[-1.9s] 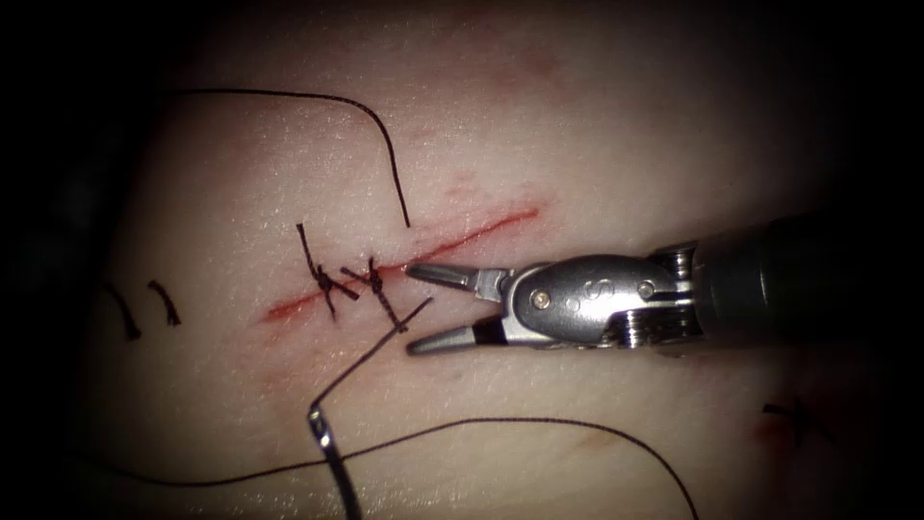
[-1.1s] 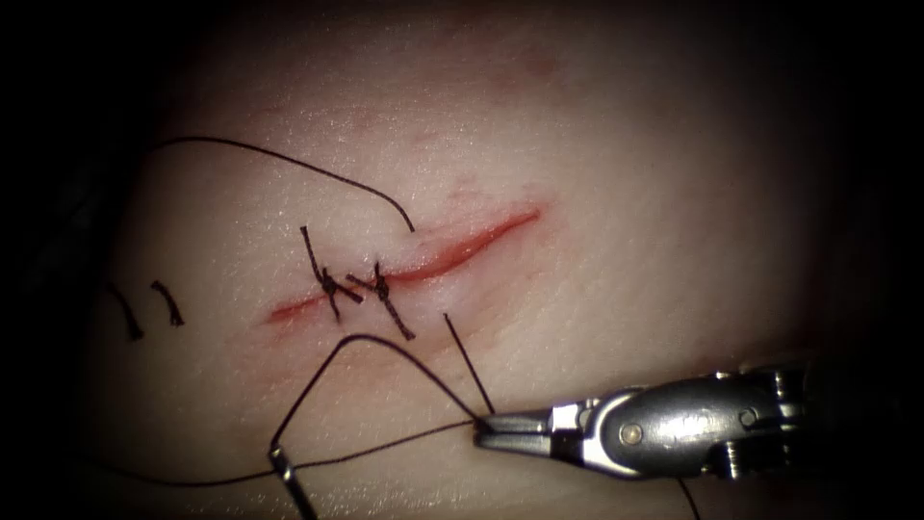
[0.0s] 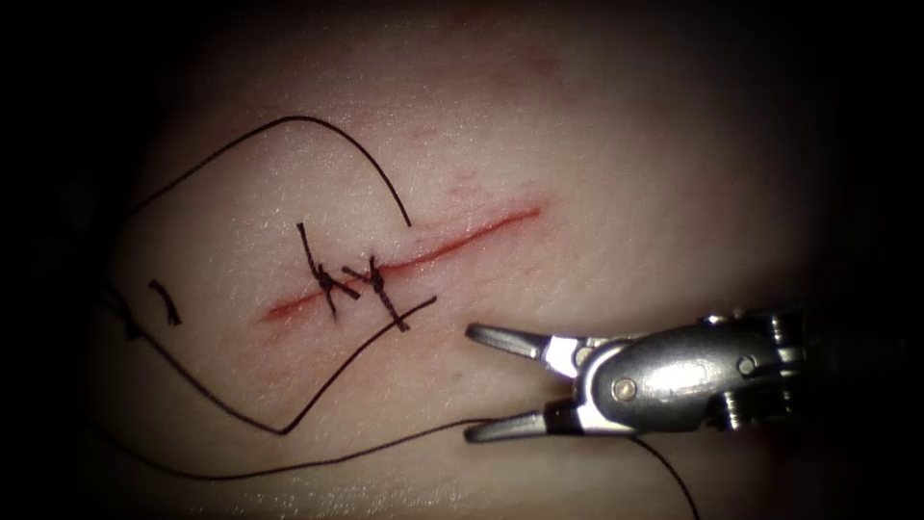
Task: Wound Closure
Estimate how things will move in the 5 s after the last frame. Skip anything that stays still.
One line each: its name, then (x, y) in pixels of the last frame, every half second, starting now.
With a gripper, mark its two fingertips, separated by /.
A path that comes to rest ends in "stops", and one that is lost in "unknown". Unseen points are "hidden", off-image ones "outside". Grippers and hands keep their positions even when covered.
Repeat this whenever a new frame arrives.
curved suture needle: hidden hidden (55, 448) (144, 454) (87, 446) hidden hidden hidden hidden hidden hidden
black suture thread: (312, 335) (312, 335) (315, 335) (335, 329) (330, 337) (327, 340) (329, 339) (332, 355) (334, 377) (409, 405) (422, 407)
right gripper: (468, 331)/(466, 435) (422, 276)/(416, 365) (455, 312)/(455, 326) outside (513, 474)/(517, 518) (541, 372)/(542, 465) (464, 285)/(460, 377) (465, 364)/(461, 422) (491, 481)/(491, 501) outside (541, 504)/(546, 518)

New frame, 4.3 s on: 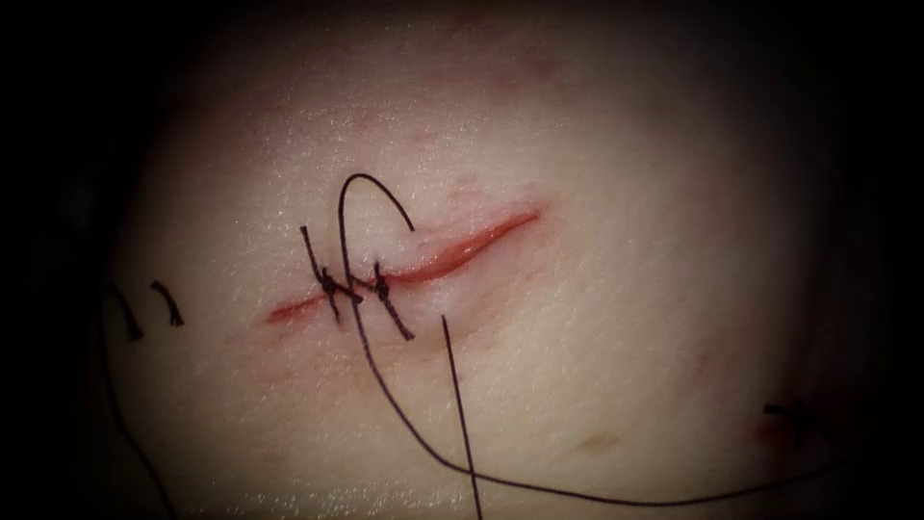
curved suture needle: hidden hidden hidden hidden hidden (20, 344) (23, 344) (43, 338) (81, 332) (118, 326) (156, 321)
black suture thread: (404, 404) (417, 406) (422, 409) (423, 408) (377, 379) (297, 332) (390, 303) stops
left gripper: outside outside outside outside outside outside outside (69, 462)/(82, 485) (106, 442)/(119, 466) (142, 422)/(156, 447) (179, 402)/(193, 428)
right gripper: outside (541, 504)/(546, 518) (534, 388)/(534, 454) (474, 291)/(471, 382) (458, 339)/(456, 399) (494, 441)/(494, 458) outside (550, 384)/(556, 485) (510, 356)/(514, 429) (469, 328)/(471, 373) (429, 300)/(429, 316)

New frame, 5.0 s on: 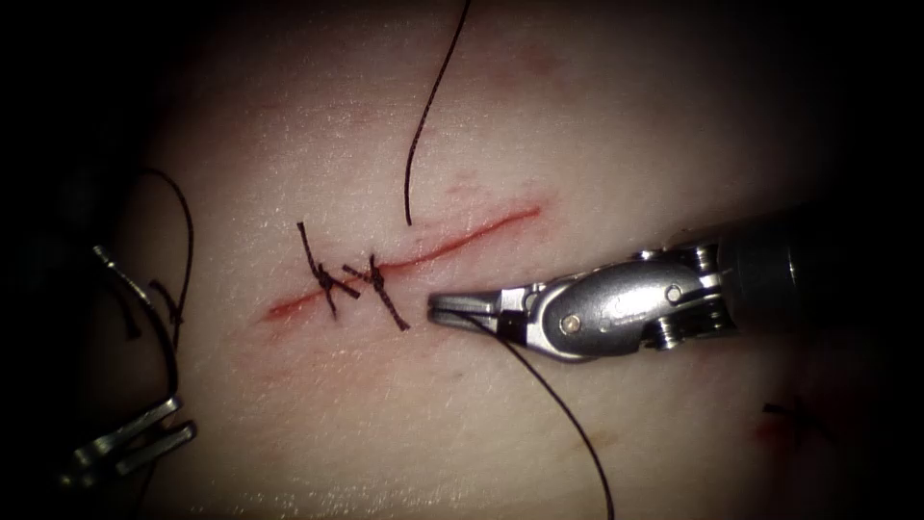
black suture thread: (387, 303) (376, 303) (365, 303) (365, 301) (367, 298) (367, 298) (369, 299) (372, 300) (364, 309) (361, 324) (361, 332)
right gripper: (429, 300)/(429, 316) outside outside outside (528, 298)/(539, 394) (475, 278)/(484, 370) (455, 297)/(461, 359) (446, 328)/(449, 352) (452, 433)/(454, 447) outside outside

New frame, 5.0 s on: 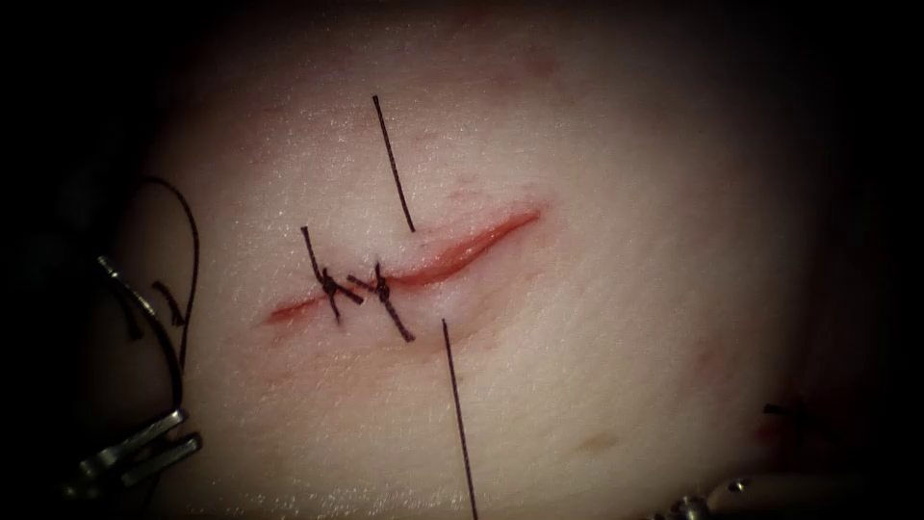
curved suture needle: (159, 331) (180, 331) (178, 332) (177, 333) (175, 335) (174, 336) (175, 339) (183, 343) (199, 315) (232, 203) (268, 76)
black suture thread: (361, 332) (375, 332) (375, 332) (375, 332) (376, 334) (378, 337) (378, 338) (378, 336) (377, 325) (351, 305) (317, 288)
left gripper: (183, 415)/(198, 441) (209, 420)/(225, 448) (206, 421)/(221, 448) (203, 422)/(217, 449) (201, 423)/(216, 450) (200, 424)/(214, 451) (201, 428)/(216, 456) (210, 436)/(227, 465) (224, 420)/(239, 452) (260, 295)/(271, 326) (299, 129)/(312, 167)
right gripper: outside (563, 384)/(582, 475) (507, 273)/(504, 352) (452, 162)/(427, 228) (422, 144)/(401, 190) (398, 150)/(389, 173) (383, 152)/(380, 162) (384, 146)/(381, 158) (391, 139)/(386, 153) (459, 116)/(449, 160) (549, 96)/(530, 180)

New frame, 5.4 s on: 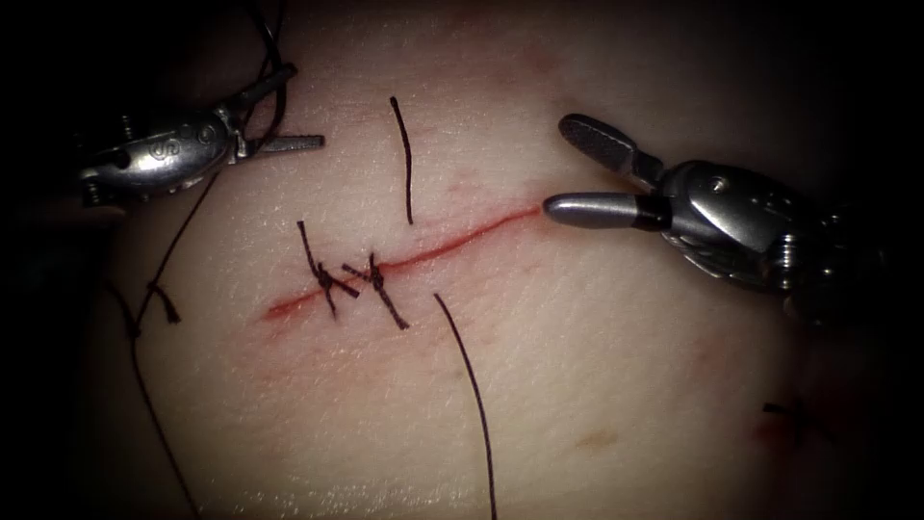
curved suture needle: (276, 69) (268, 85) (264, 95) stops
left gripper: (294, 69)/(323, 142) (193, 88)/(265, 214) (204, 229)/(276, 363) (356, 349)/(398, 475) (462, 406)/(454, 501) (507, 461)/(494, 516) (515, 468)/(506, 504) (516, 462)/(511, 485) (519, 451)/(516, 467) (524, 432)/(522, 450) (525, 418)/(524, 437)
right gripper: (562, 123)/(544, 208) (596, 114)/(569, 201) (624, 116)/(591, 204) (632, 130)/(602, 219) (635, 138)/(606, 229) (632, 142)/(603, 232) (609, 178)/(588, 271) (582, 221)/(570, 319) (543, 256)/(537, 356) (487, 280)/(482, 378) (448, 296)/(443, 391)

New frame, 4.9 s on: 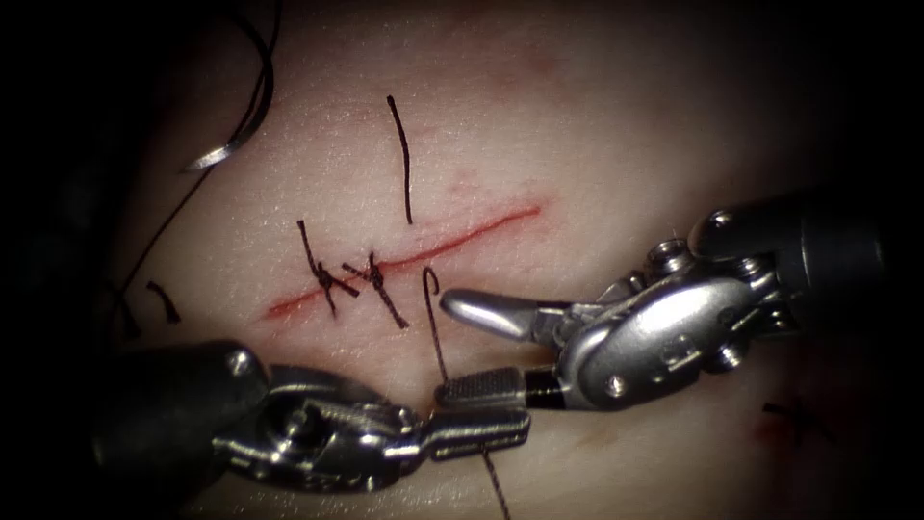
black suture thread: (306, 286) (306, 283) (306, 283) (306, 283) (315, 279) (330, 274) (334, 272) (332, 272) (323, 273) (304, 274) (271, 274)
left gripper: (528, 417)/(527, 436) (513, 420)/(510, 438) (518, 422)/(515, 441) (515, 406)/(510, 443) (483, 375)/(492, 485) (538, 393)/(537, 461) (568, 396)/(566, 465) (608, 430)/(601, 485) (565, 461)/(563, 493) (448, 476)/(450, 494) (218, 467)/(225, 485)
right gripper: (442, 299)/(437, 394) (475, 282)/(466, 380) (437, 299)/(433, 390) (416, 358)/(417, 374) (437, 289)/(438, 306) (461, 203)/(461, 219) (452, 163)/(452, 179) (439, 156)/(439, 172) (441, 170)/(441, 185) (450, 207)/(451, 246) (469, 276)/(474, 378)

